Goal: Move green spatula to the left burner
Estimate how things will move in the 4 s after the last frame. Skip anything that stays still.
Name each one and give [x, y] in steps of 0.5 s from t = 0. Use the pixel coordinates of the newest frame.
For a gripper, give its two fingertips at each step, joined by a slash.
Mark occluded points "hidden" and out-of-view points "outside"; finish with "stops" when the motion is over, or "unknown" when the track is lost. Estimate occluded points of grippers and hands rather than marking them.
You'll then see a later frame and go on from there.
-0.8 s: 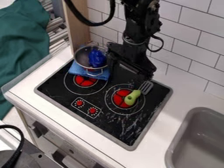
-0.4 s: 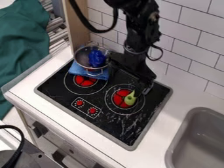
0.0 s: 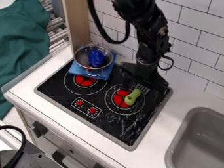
green-handled spatula: [138, 93] [139, 94] [141, 95] [125, 93] [98, 89] [72, 85] [57, 82] [60, 80] [61, 79]
black robot gripper: [126, 89]/[153, 103] [130, 92]/[150, 102] [133, 95]/[147, 102] [119, 95]/[129, 100] [93, 93]/[102, 97] [67, 91]/[74, 95] [51, 83]/[61, 88] [52, 67]/[68, 76] [53, 57]/[72, 69]

